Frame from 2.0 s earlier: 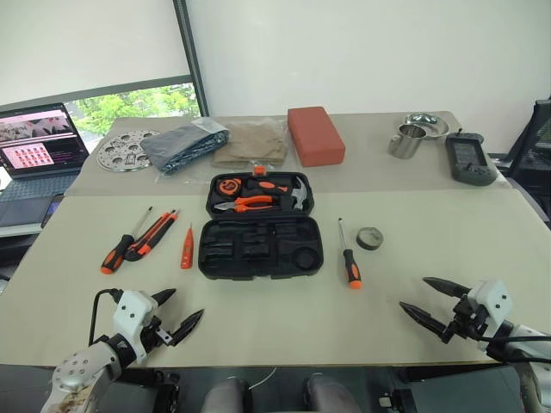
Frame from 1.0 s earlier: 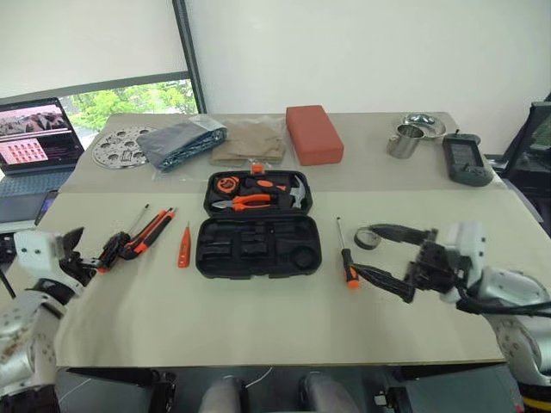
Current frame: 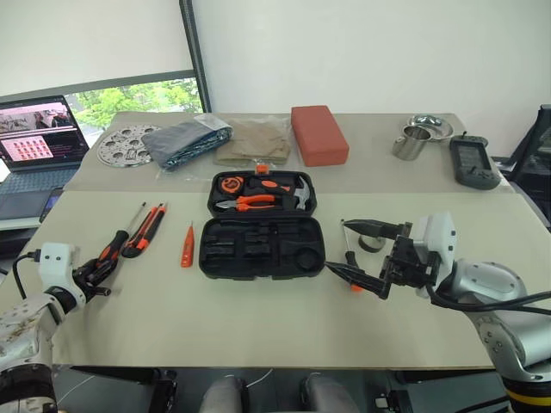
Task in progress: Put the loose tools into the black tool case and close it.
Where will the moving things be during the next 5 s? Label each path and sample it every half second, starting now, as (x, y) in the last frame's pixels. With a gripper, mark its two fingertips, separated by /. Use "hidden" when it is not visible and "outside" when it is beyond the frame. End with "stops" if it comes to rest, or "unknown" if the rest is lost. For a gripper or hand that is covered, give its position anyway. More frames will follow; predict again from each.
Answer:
black and orange screwdriver: (119, 240) (98, 206) (176, 216) (254, 225) (249, 224) stops
left gripper: (102, 257)/(116, 260) (84, 229)/(102, 228) (163, 224)/(172, 228) (242, 219)/(242, 229) (237, 219)/(237, 229) (233, 219)/(232, 231) (234, 211)/(232, 228) (252, 193)/(250, 200) (268, 219)/(266, 224) (265, 222)/(263, 227) (275, 215)/(274, 220)
right gripper: (343, 223)/(325, 262) (347, 219)/(328, 256) (372, 219)/(349, 255) (396, 219)/(369, 253) (396, 220)/(369, 255) (396, 221)/(369, 254) (395, 218)/(367, 252) (389, 216)/(362, 250) (398, 223)/(369, 256) stops

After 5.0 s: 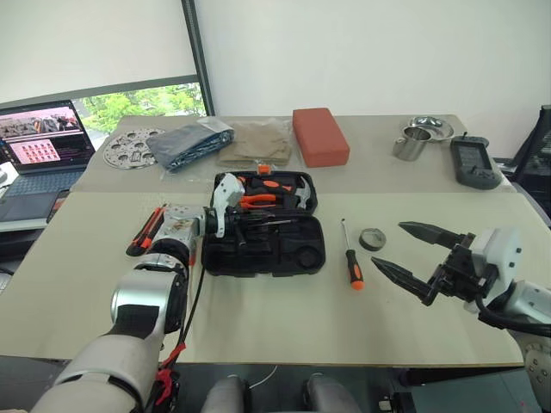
black and orange screwdriver: (350, 259) (350, 259) (350, 259) (349, 259) (347, 258) (343, 257) (345, 213) (319, 211) (296, 221) (274, 232) (270, 235)
left gripper: (275, 215)/(274, 220) (267, 217)/(265, 222) (262, 222)/(261, 227) (252, 203)/(249, 220) (240, 181)/(233, 216) (239, 209)/(225, 250) (230, 214)/(218, 255) (207, 222)/(203, 262) (183, 230)/(190, 269) (159, 238)/(176, 276) (158, 234)/(176, 271)
right gripper: (398, 224)/(371, 257) (396, 226)/(370, 259) (397, 234)/(371, 267) (385, 246)/(358, 268) (366, 261)/(341, 267) (357, 261)/(343, 269) (359, 224)/(346, 230) (335, 216)/(326, 225) (311, 221)/(306, 231) (287, 226)/(286, 237) (282, 226)/(281, 241)

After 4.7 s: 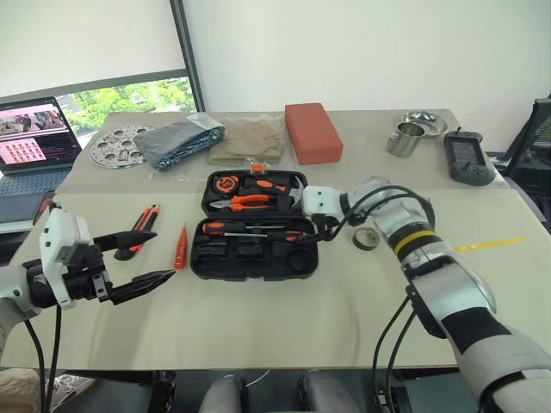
orange voltage tester pen: (181, 248) (181, 248) (181, 248) (181, 248) (181, 248) (181, 248) (183, 247) (183, 244) (191, 218) (217, 199) (240, 239)
orange and black utility knife: (138, 233) (138, 233) (138, 233) (138, 233) (138, 233) (138, 233) (141, 232) (145, 231) (146, 230) (149, 228) hidden
left gripper: (158, 234)/(176, 271) (158, 234)/(176, 270) (158, 233)/(176, 270) (157, 231)/(175, 267) (128, 220)/(158, 245) (137, 224)/(172, 237) (165, 237)/(192, 241) (174, 243)/(192, 243) (186, 216)/(197, 221) (213, 195)/(218, 206) (238, 232)/(235, 246)
right gripper: (288, 225)/(287, 243) (279, 226)/(277, 240) (270, 228)/(268, 237) (263, 229)/(261, 235) (267, 206)/(263, 226) (294, 199)/(283, 233) (316, 202)/(301, 238) (320, 198)/(306, 233) (321, 198)/(308, 234) (331, 205)/(319, 241) (350, 212)/(334, 246)

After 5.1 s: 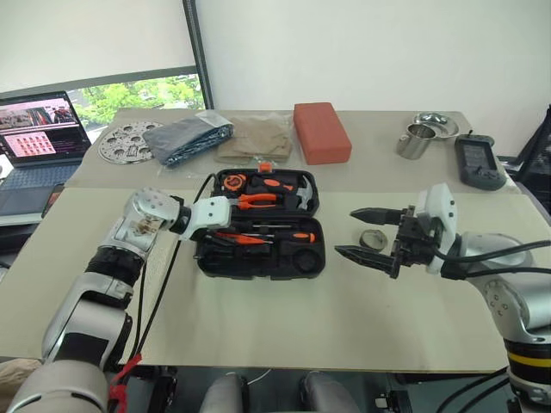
left gripper: (238, 232)/(235, 246) (237, 232)/(234, 246) (243, 228)/(238, 249) (251, 221)/(246, 236) (246, 230)/(244, 236) (242, 237)/(240, 242) (243, 236)/(240, 241) (240, 238)/(238, 242) (196, 230)/(204, 242) (115, 213)/(143, 239) (128, 221)/(152, 237)
right gripper: (350, 213)/(334, 248) (352, 214)/(336, 248) (353, 214)/(337, 249) (353, 214)/(337, 249) (353, 214)/(338, 249) (353, 214)/(338, 248) (354, 214)/(338, 247) (353, 212)/(338, 246) (347, 205)/(333, 240) (337, 194)/(324, 229) (338, 194)/(324, 229)

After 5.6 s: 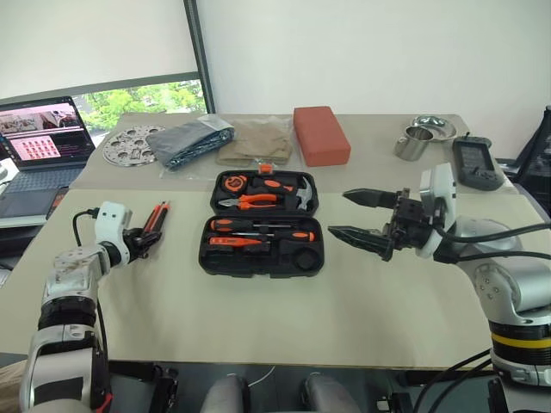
orange and black utility knife: (152, 227) (223, 218) (245, 248) (245, 257) stops
left gripper: (145, 230)/(162, 234) (212, 218)/(219, 231) (236, 243)/(235, 262) (236, 250)/(233, 268) (238, 246)/(231, 269) (255, 234)/(247, 255) (267, 252)/(265, 257) (268, 252)/(266, 257) (266, 254)/(265, 259) (258, 230)/(257, 236) (231, 218)/(230, 224)
right gripper: (342, 194)/(328, 228) (343, 197)/(329, 231) (348, 200)/(332, 233) (350, 199)/(333, 233) (350, 199)/(334, 232) (351, 199)/(334, 232) (351, 199)/(334, 232) (360, 219)/(346, 254) (361, 226)/(348, 261) (367, 219)/(352, 253) (377, 221)/(360, 251)

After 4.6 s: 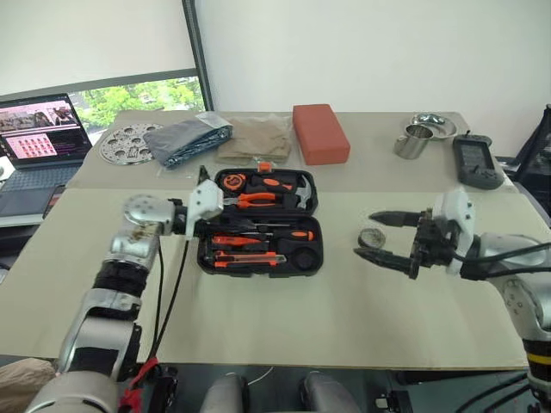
roll of black tape: (370, 238) (370, 238) (371, 238) (371, 238) (368, 236) (309, 247) (298, 256) stops
left gripper: (257, 225)/(256, 230) (225, 217)/(224, 223) (221, 213)/(223, 232) (218, 209)/(223, 241) (215, 206)/(222, 248) (208, 218)/(217, 257) (208, 219)/(216, 258) (197, 215)/(208, 251) (203, 219)/(213, 257) (208, 219)/(215, 258) (177, 161)/(200, 176)
right gripper: (368, 217)/(353, 250) (379, 222)/(362, 251) (376, 228)/(362, 249) (373, 234)/(362, 248) (368, 237)/(359, 244) (308, 250)/(300, 263) (301, 240)/(298, 283) (270, 235)/(269, 268) (271, 248)/(268, 254) (268, 225)/(267, 231) (312, 181)/(311, 185)

